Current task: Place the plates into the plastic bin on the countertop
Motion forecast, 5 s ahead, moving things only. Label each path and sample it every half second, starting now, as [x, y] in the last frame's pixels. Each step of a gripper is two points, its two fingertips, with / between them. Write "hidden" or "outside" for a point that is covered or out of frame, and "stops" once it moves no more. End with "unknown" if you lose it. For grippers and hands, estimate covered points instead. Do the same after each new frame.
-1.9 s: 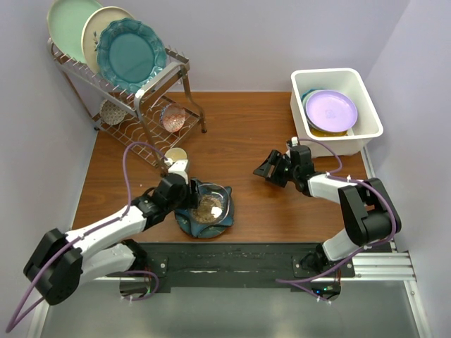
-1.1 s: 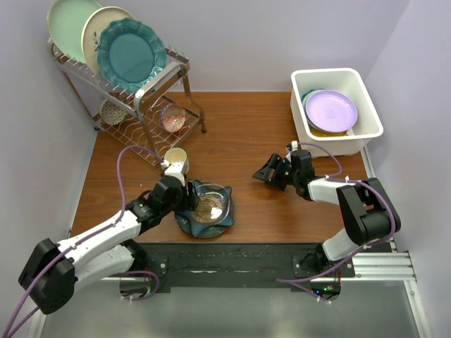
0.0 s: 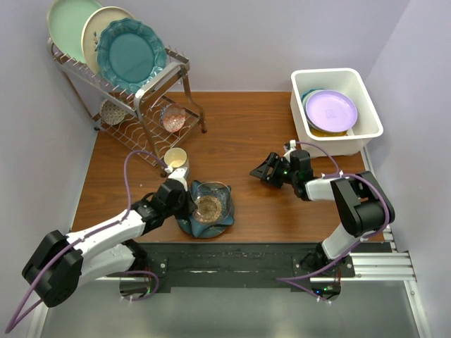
clear glass plate: [211, 202] [211, 198] [208, 188] [203, 182] [199, 179] [197, 178] [191, 176] [186, 174] [184, 173] stops
blue star-shaped dish: [206, 209] [207, 210] [207, 210] [206, 210] [204, 210] [204, 208] [212, 206] [219, 205] [224, 203] [230, 196] [236, 178]
robot's left gripper: [195, 206]/[196, 206] [194, 199]/[194, 199] [189, 190]/[189, 190] [181, 182]/[181, 182] [180, 181]/[180, 181] [177, 179]/[177, 179] [172, 179]/[172, 179] [167, 178]/[167, 178] [163, 178]/[163, 178] stops
robot's right gripper: [251, 173]/[261, 179] [248, 182]/[258, 186] [241, 196]/[251, 198] [233, 210]/[241, 209] [225, 217]/[231, 216] [226, 216]/[226, 216] [235, 214]/[235, 214] [240, 213]/[240, 213] [246, 210]/[247, 210] [249, 205]/[249, 205] [256, 184]/[256, 184]

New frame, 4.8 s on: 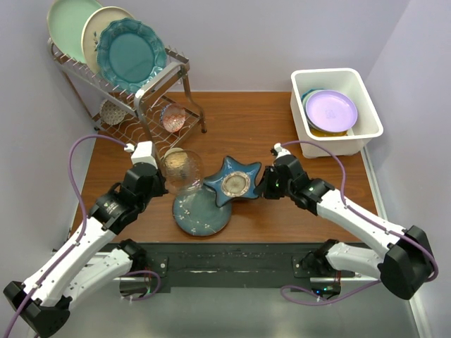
blue star-shaped dish: [235, 183] [238, 167] [244, 146] [254, 127] [267, 108] [286, 101] [305, 96] [317, 104] [330, 113] stops
robot's right gripper: [255, 190]/[255, 190] [259, 174]/[259, 174] [264, 153]/[264, 153] [274, 133]/[274, 133] [287, 118]/[287, 118] [310, 113]/[310, 113] [323, 110]/[323, 110] [334, 119]/[335, 119] [344, 128]/[344, 128] [345, 126]/[345, 127] [345, 115]/[349, 126]

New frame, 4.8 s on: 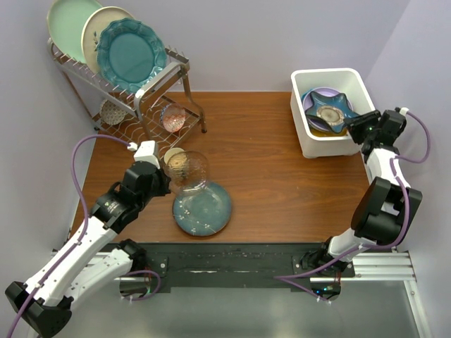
robot's right gripper: [345, 119]/[348, 126] [345, 113]/[350, 125] [329, 99]/[338, 110] [279, 118]/[292, 124] [244, 165]/[256, 167] [229, 185]/[236, 186] [224, 188]/[230, 188] [225, 192]/[231, 192] [225, 197]/[231, 197] [219, 204]/[220, 204] [218, 205]/[218, 205]

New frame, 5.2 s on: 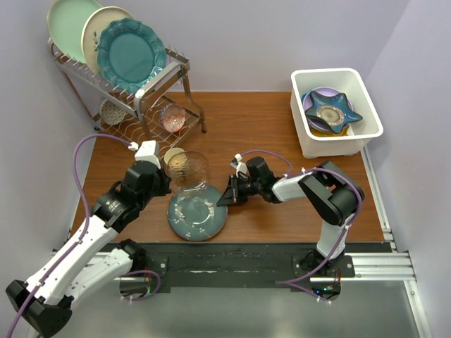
round teal floral plate: [197, 213] [201, 211] [212, 201] [228, 185] [239, 170] [245, 150] [250, 135] [267, 119] [286, 103] [302, 98] [316, 94]
robot's right gripper: [219, 204]/[219, 204] [222, 202]/[222, 202] [233, 194]/[233, 194] [249, 184]/[249, 184] [260, 171]/[260, 171] [267, 152]/[267, 152] [271, 138]/[271, 138] [284, 124]/[284, 124] [304, 115]/[304, 115] [319, 112]/[319, 112] [332, 109]/[332, 109]

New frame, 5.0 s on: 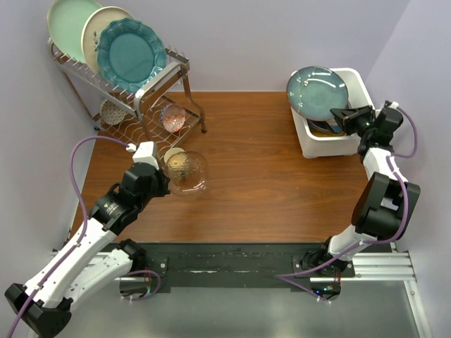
clear glass plate: [186, 174] [186, 174] [187, 175] [187, 175] [187, 175] [187, 175] [187, 174] [192, 174] [196, 176] [191, 173] [196, 175]
round teal floral plate: [317, 94] [328, 103] [332, 105] [333, 104] [332, 105] stops
robot's left gripper: [167, 178]/[167, 178] [168, 178]/[168, 178] [168, 178]/[168, 178] [168, 178]/[168, 178] [168, 178]/[168, 178] [168, 178]/[168, 178] [168, 178]/[168, 178] [172, 177]/[172, 177] [177, 179]/[177, 179] [169, 176]/[169, 176] [176, 178]/[176, 178]
robot's right gripper: [333, 110]/[333, 110] [343, 120]/[343, 120] [344, 120]/[344, 120] [346, 112]/[345, 120] [343, 108]/[342, 123] [336, 115]/[335, 130] [309, 130]/[312, 143] [250, 157]/[258, 165] [216, 171]/[224, 175] [215, 169]/[222, 172] [207, 172]/[213, 174]

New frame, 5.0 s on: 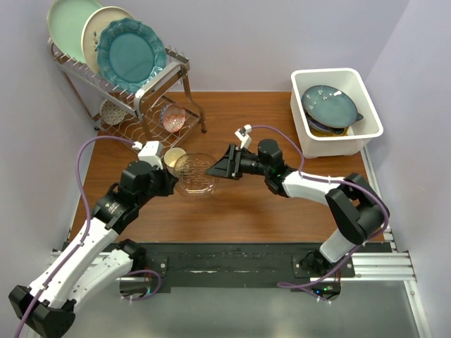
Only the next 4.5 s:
clear glass plate: [197, 175] [199, 173] [218, 159] [254, 134] [273, 121] [286, 113] [301, 108] [322, 96] [327, 95] [330, 99]
robot's left gripper: [176, 178]/[176, 178] [167, 176]/[189, 178] [163, 175]/[186, 176] stops
robot's right gripper: [206, 172]/[211, 174] [202, 176]/[203, 176] [223, 162]/[224, 163] [256, 139]/[257, 139] [276, 127]/[277, 127] [288, 120]/[288, 121] [302, 115]/[303, 116] [321, 105]/[322, 106] [326, 102]/[326, 103] [330, 101]/[330, 107]

